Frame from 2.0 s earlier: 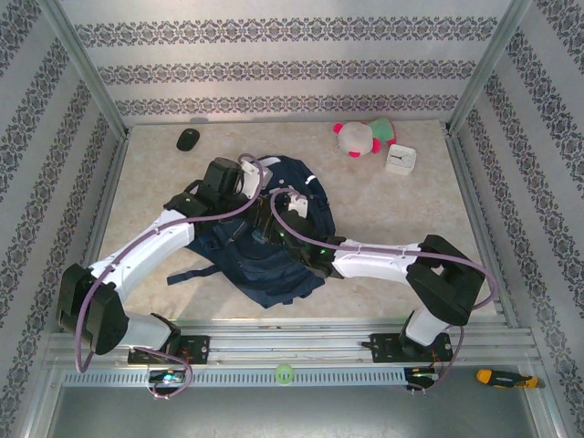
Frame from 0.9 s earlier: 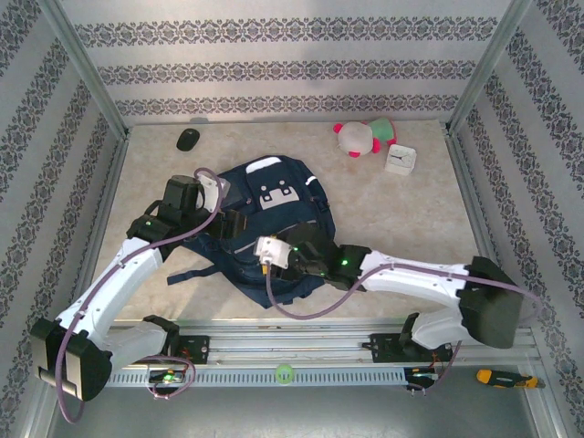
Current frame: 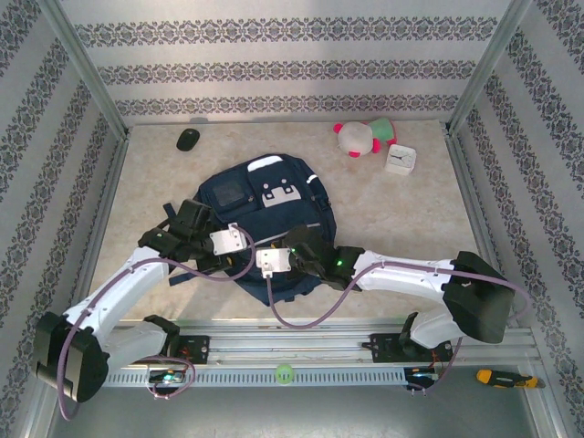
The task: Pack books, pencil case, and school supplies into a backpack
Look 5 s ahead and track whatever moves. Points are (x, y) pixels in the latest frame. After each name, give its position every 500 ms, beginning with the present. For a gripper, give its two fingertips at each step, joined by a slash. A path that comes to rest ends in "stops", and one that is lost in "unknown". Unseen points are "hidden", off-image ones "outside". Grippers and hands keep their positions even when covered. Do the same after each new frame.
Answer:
navy blue backpack: (266, 226) (266, 226) (267, 226) (268, 226) (273, 227) (278, 228) (280, 229) (282, 229) (278, 225) stops
robot's left gripper: (228, 239)/(232, 259) (234, 245)/(234, 257) (235, 251)/(235, 251) (244, 257)/(244, 257) (267, 264)/(267, 266) (253, 234)/(255, 259) (272, 241)/(268, 265) (281, 247)/(281, 248) (285, 240)/(285, 240) stops
robot's right gripper: (273, 248)/(273, 248) (273, 247)/(273, 247) (274, 247)/(274, 247) (273, 242)/(273, 242) (269, 239)/(269, 239) (300, 242)/(300, 242) (303, 246)/(303, 246) (309, 238)/(314, 223) (313, 234)/(323, 229) (304, 237)/(318, 234) (295, 237)/(308, 235)

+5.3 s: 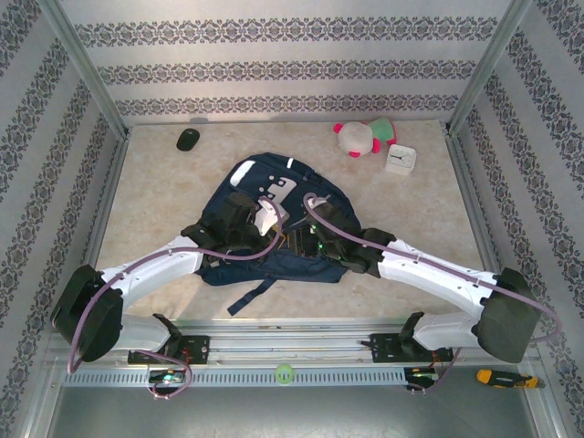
robot's left gripper: (286, 237)/(287, 237) (284, 236)/(285, 236) (284, 232)/(285, 233) (281, 238)/(282, 238) (286, 240)/(286, 241) (289, 244)/(290, 244) (298, 249)/(298, 249) (299, 251)/(299, 252) (296, 256)/(296, 257) stops
robot's right gripper: (292, 237)/(304, 235) (295, 235)/(295, 235) (299, 231)/(299, 231) (291, 237)/(291, 237) (295, 236)/(295, 236) (299, 238)/(299, 238) (311, 242)/(311, 242) (314, 241)/(314, 241) (321, 238)/(327, 235) (317, 254)/(329, 239) (318, 253)/(319, 252)

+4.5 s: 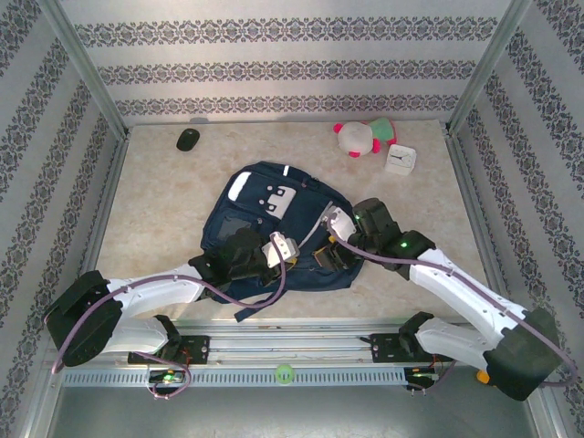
robot's left gripper: (298, 259)/(298, 260) (297, 258)/(297, 258) (293, 254)/(293, 254) (267, 239)/(280, 251) (223, 257)/(237, 253) (218, 233)/(231, 226) (227, 195)/(244, 200) (281, 256)/(282, 280) (279, 259)/(279, 259) (253, 248)/(254, 259) (284, 244)/(287, 271)
robot's right gripper: (317, 253)/(329, 239) (318, 253)/(319, 252) (334, 238)/(334, 238) (336, 241)/(336, 241) (322, 255)/(322, 255) (300, 272)/(300, 272) (296, 265)/(296, 265) (296, 264)/(296, 264) (305, 254)/(305, 254) (314, 252)/(314, 252) (312, 253)/(312, 253)

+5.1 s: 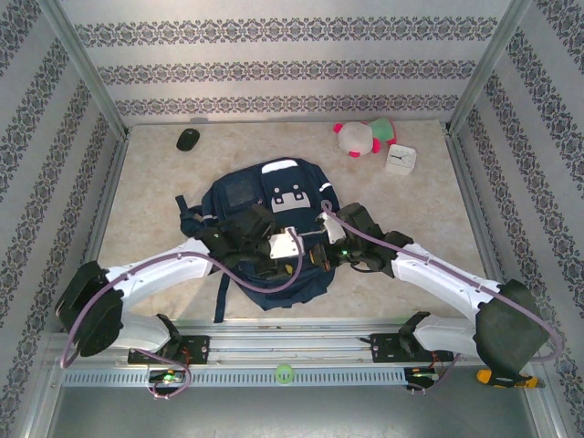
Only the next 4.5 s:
navy blue backpack: (270, 232) (270, 232) (271, 233) (272, 232) (273, 230) (276, 224) (281, 215) (284, 209) stops
robot's left gripper: (290, 242)/(293, 269) (307, 245)/(308, 253) (303, 250)/(303, 250) (301, 254)/(301, 255) (267, 231)/(284, 254) (236, 250)/(258, 254) (225, 212)/(250, 213) (166, 218)/(202, 216) (174, 210)/(206, 211) (172, 201)/(204, 201)
robot's right gripper: (312, 254)/(312, 254) (312, 254)/(312, 254) (330, 236)/(330, 236) (329, 236)/(329, 236) (344, 213)/(355, 214) (322, 233)/(332, 234) (325, 215)/(339, 217) (372, 194)/(403, 195) (369, 199)/(399, 198) (372, 208)/(402, 205)

